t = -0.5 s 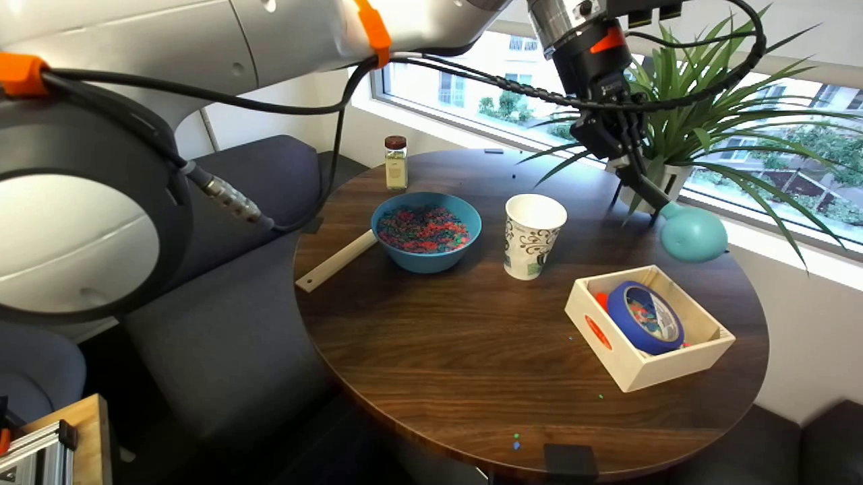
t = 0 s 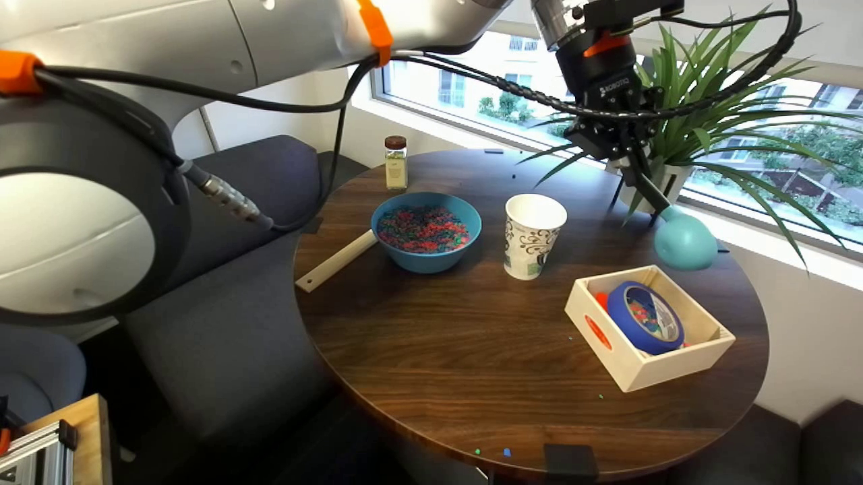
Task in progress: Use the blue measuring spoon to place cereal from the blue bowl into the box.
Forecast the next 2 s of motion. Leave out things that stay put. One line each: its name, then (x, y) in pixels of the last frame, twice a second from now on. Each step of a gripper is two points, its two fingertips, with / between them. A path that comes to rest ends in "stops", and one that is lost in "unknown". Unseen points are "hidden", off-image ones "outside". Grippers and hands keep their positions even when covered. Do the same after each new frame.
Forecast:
blue measuring spoon: (680, 234) (646, 260) (634, 275) (644, 276) (649, 300)
gripper: (645, 179)/(640, 181) (624, 207)/(617, 208) (634, 214)/(627, 216) (645, 216)/(638, 218) (667, 218)/(638, 227)

